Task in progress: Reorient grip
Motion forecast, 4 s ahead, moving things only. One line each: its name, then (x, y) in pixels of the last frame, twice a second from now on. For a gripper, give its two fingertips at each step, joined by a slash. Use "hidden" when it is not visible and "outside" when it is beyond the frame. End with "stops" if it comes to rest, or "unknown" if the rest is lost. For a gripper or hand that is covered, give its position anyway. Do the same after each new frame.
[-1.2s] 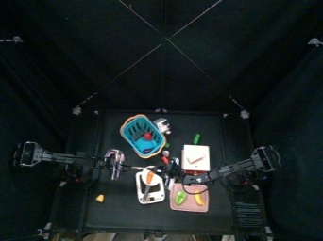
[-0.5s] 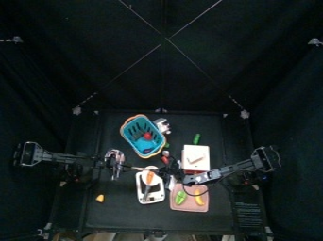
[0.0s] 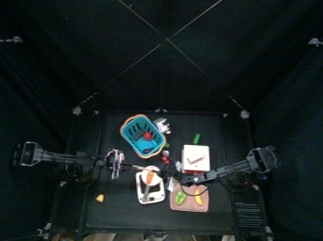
robot's right gripper: (158, 175)/(159, 173) (158, 174)/(159, 172) (158, 174)/(159, 172) (157, 179)/(163, 172) (164, 164)/(170, 161) (168, 166)/(176, 158) (158, 177)/(161, 165) (157, 178)/(159, 167) (159, 175)/(160, 171)

